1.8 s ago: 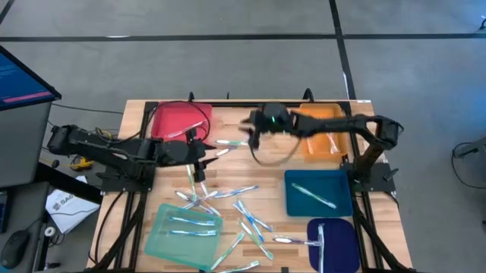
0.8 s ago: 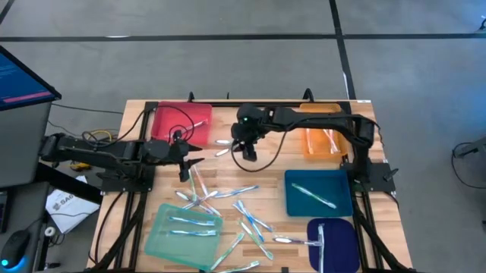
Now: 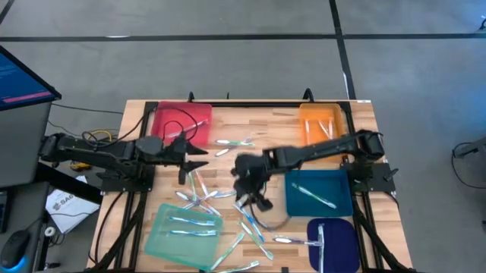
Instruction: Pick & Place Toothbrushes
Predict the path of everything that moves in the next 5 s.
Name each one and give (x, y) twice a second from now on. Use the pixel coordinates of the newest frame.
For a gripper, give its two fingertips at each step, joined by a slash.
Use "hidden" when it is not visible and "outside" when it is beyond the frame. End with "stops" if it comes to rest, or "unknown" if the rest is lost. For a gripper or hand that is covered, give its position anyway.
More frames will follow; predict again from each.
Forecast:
green toothbrush: (228, 251) (228, 251) (228, 251) (228, 251) (228, 251) (228, 250) (229, 247) (232, 244) (246, 233) (269, 207) (298, 196)
green toothbrush: (256, 240) (256, 240) (256, 240) (256, 240) (256, 240) (256, 240) (257, 240) (260, 238) (270, 229) stops
blue toothbrush: (251, 221) (251, 221) (251, 221) (251, 221) (251, 221) (252, 220) (252, 220) (254, 218) (259, 212) stops
blue toothbrush: (254, 218) (254, 218) (254, 218) (254, 218) (254, 218) (254, 217) (254, 217) (255, 215) (259, 209) stops
translucent mint green tray: (184, 237) (184, 237) (184, 237) (184, 237) (184, 237) (182, 235) (178, 231) (175, 228) stops
robot's left gripper: (208, 154)/(209, 163) (202, 199)/(196, 208) (208, 210)/(202, 219) (204, 225)/(197, 234) stops
robot's right gripper: (240, 210)/(236, 204) (237, 239)/(233, 232) (233, 256)/(228, 249) (234, 264)/(230, 257) (228, 261)/(224, 254) (230, 258)/(223, 246) (230, 252)/(226, 244) (233, 243)/(233, 242) (240, 238)/(240, 237) (269, 205)/(269, 205) (309, 189)/(310, 189)

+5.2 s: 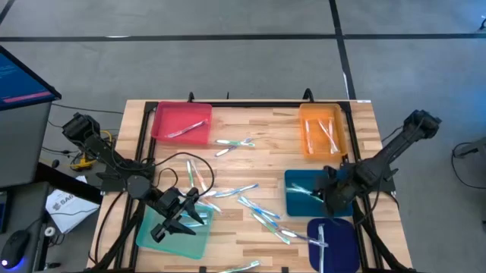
green toothbrush: (310, 191) (315, 206) stops
purple toothbrush: (305, 238) (305, 238) (305, 238) (305, 238) (305, 238) (305, 238) (305, 238) (305, 238) (305, 238) (307, 236) (307, 228)
robot's right gripper: (311, 194)/(311, 194) (318, 210)/(318, 209) (317, 206)/(319, 199) (303, 202)/(303, 190) (286, 240)/(283, 231) (272, 249)/(272, 241) (269, 241)/(271, 234) (263, 241)/(265, 232) (267, 224)/(270, 216) (268, 223)/(269, 219) (269, 218)/(269, 218)

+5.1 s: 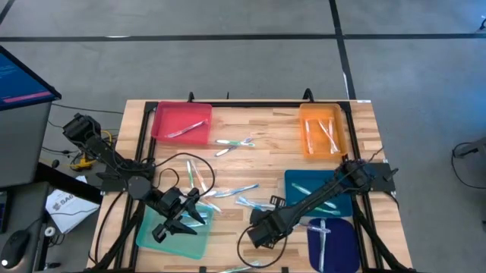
green toothbrush: hidden (274, 219) (300, 205) (313, 200) (318, 203) (321, 204) (317, 201) stops
robot's left gripper: (204, 225)/(196, 234) (204, 225)/(196, 234) (203, 226)/(195, 235) (203, 225)/(196, 235) (204, 225)/(196, 234) (204, 225)/(196, 234) (204, 225)/(196, 234) (204, 224)/(197, 233) (210, 211)/(204, 221) (204, 227)/(196, 237) (211, 218)/(204, 228)
robot's right gripper: (268, 221)/(268, 220) (270, 218)/(270, 217) (301, 199)/(301, 199) (319, 201)/(319, 201) (322, 206)/(323, 205) (320, 206)/(320, 205) (316, 205)/(318, 199) (287, 192)/(290, 180) (256, 199)/(260, 185) (247, 218)/(249, 205) (253, 213)/(256, 203)

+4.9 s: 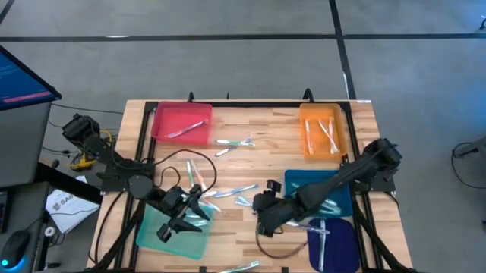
blue toothbrush: (258, 209) (258, 209) (258, 209) (259, 207) (260, 207) (260, 206) (253, 203) (245, 206) (240, 206) (236, 206) (232, 204)
robot's left gripper: (209, 221)/(202, 231) (216, 212)/(210, 222) (216, 212)/(210, 222) (216, 212)/(210, 222) (216, 212)/(210, 222) (216, 212)/(210, 222) (216, 212)/(210, 222) (216, 212)/(210, 221) (225, 193)/(224, 203) (230, 195)/(228, 206) (229, 198)/(227, 209)
robot's right gripper: (253, 213)/(256, 202) (256, 214)/(259, 203) (258, 215)/(260, 204) (259, 216)/(262, 205) (261, 212)/(263, 205) (263, 205)/(263, 204) (255, 204)/(255, 204) (247, 204)/(247, 204) (239, 203)/(239, 203) (234, 207)/(234, 207) (233, 202)/(233, 202)

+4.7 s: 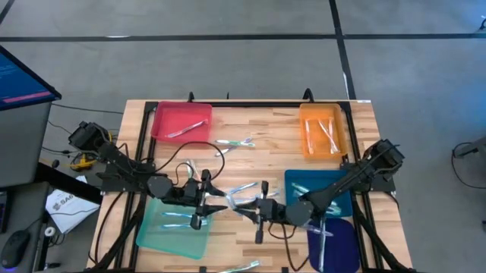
blue toothbrush: (234, 206) (231, 203) (229, 201) (227, 199) (225, 198) (224, 196) (222, 199) hidden hidden hidden hidden
robot's left gripper: (229, 196)/(228, 207) (229, 197)/(227, 208) (229, 197)/(227, 208) (229, 197)/(227, 207) (229, 198)/(228, 206) (231, 197)/(231, 198) (224, 203)/(224, 204) (206, 208)/(206, 209) (191, 230)/(191, 231) (177, 241)/(177, 242) (176, 243)/(175, 244)
robot's right gripper: (234, 208)/(234, 207) (233, 203)/(233, 203) (228, 203)/(228, 202) (226, 199)/(226, 198) (225, 198)/(225, 198) (225, 200)/(225, 197) (227, 217)/(228, 200) (238, 219)/(239, 201) (250, 222)/(249, 203) stops

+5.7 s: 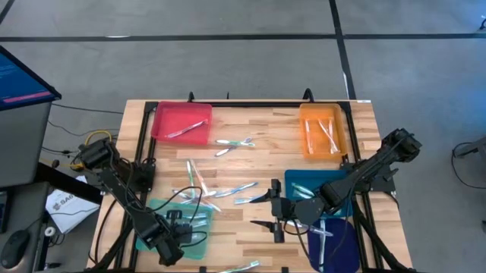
blue toothbrush: (235, 190) (235, 190) (235, 190) (235, 190) (235, 190) (236, 190) (237, 191) (239, 190) (242, 186) (251, 180) (259, 174)
robot's left gripper: (180, 238)/(179, 242) (178, 234)/(178, 245) (186, 214)/(186, 227) (201, 199)/(199, 212) (204, 190)/(203, 203) (209, 184)/(207, 198) (210, 187)/(208, 200) (210, 186)/(207, 200) (209, 185)/(207, 199) (209, 185)/(207, 199) (228, 178)/(226, 191)
robot's right gripper: (251, 222)/(251, 204) (251, 222)/(251, 204) (251, 220)/(251, 202) (248, 218)/(249, 200) (242, 200)/(244, 184) (241, 189)/(243, 177) (241, 194)/(240, 181) (239, 196)/(239, 187) (241, 183)/(241, 182) (239, 172)/(239, 172) (258, 180)/(258, 179)

